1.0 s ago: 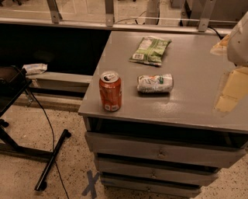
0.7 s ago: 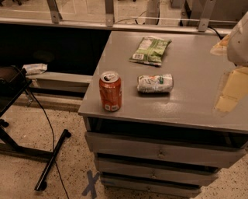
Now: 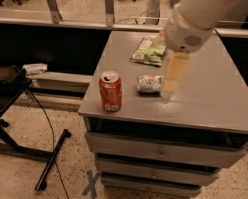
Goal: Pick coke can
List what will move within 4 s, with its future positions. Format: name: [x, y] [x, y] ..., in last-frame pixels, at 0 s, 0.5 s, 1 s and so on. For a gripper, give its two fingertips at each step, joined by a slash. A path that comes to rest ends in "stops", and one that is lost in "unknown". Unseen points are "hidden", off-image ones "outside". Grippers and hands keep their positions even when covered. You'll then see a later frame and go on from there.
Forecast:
red coke can: [111, 91] [111, 91] [111, 91] [111, 91] [111, 91] [110, 91] [109, 89] [111, 87] [116, 80]
robot gripper: [165, 98]/[156, 41] [133, 94]/[115, 43] [112, 99]/[89, 54] [107, 102]/[83, 59] [110, 104]/[87, 61] [112, 104]/[93, 67] [107, 98]/[97, 78] [108, 95]/[99, 76] [112, 88]/[103, 70]

